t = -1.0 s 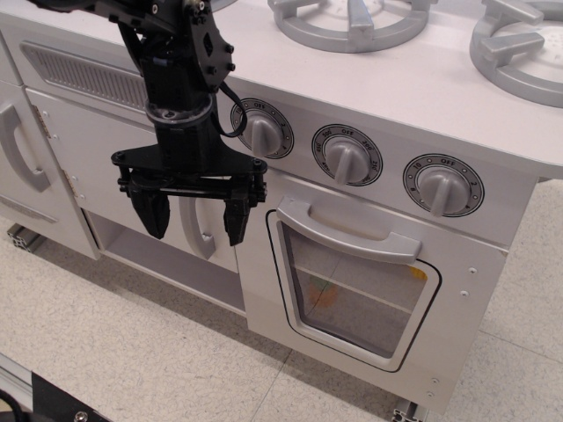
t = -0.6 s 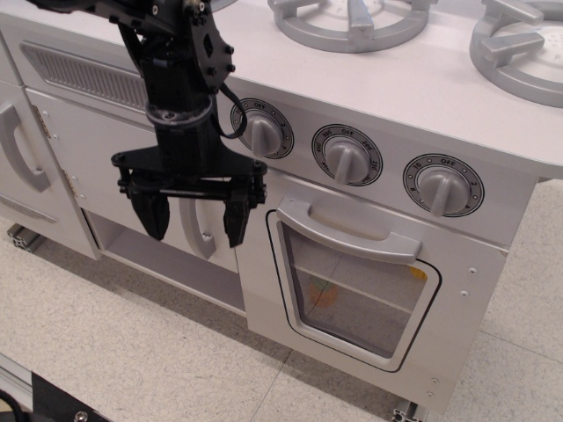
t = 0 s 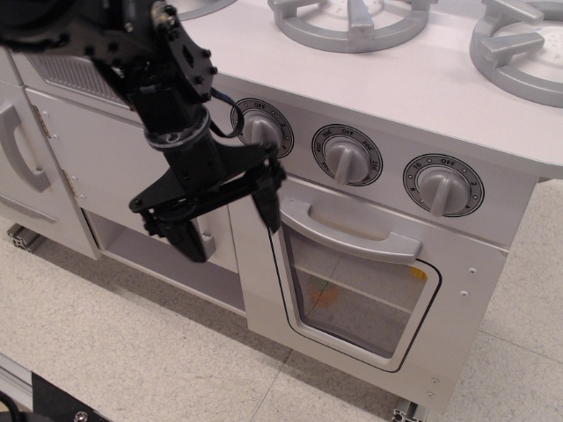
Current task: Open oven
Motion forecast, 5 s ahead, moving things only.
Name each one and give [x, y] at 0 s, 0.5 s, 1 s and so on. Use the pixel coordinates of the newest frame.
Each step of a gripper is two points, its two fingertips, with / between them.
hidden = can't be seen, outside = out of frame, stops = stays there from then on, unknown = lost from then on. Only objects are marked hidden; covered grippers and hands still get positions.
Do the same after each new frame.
white oven door with window: [356, 287] [356, 287] [356, 287] [356, 287] [356, 287] [352, 297] [345, 316] stops
black robot gripper: [201, 261]/[274, 231] [200, 237]/[265, 196] [227, 249]/[277, 200] [260, 267]/[305, 215] [297, 284]/[340, 231] [284, 299]/[331, 246] [261, 325]/[315, 274] [223, 275]/[290, 238] [188, 229]/[264, 209] [173, 206]/[245, 197] [194, 222]/[263, 219]

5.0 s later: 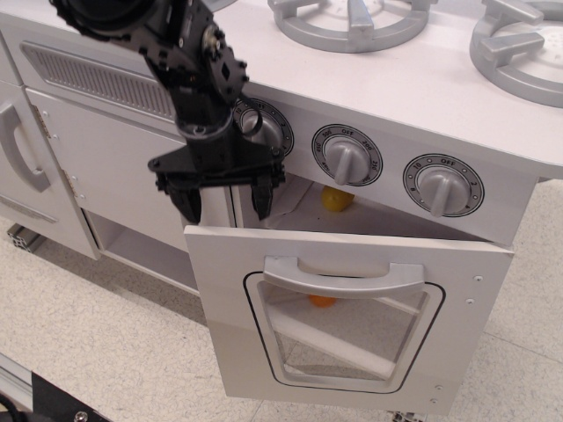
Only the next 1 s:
white oven door with window: [344, 318] [356, 358] [383, 402]
black robot gripper: [194, 222]/[263, 219] [218, 287]/[289, 272] [245, 342]/[319, 316]

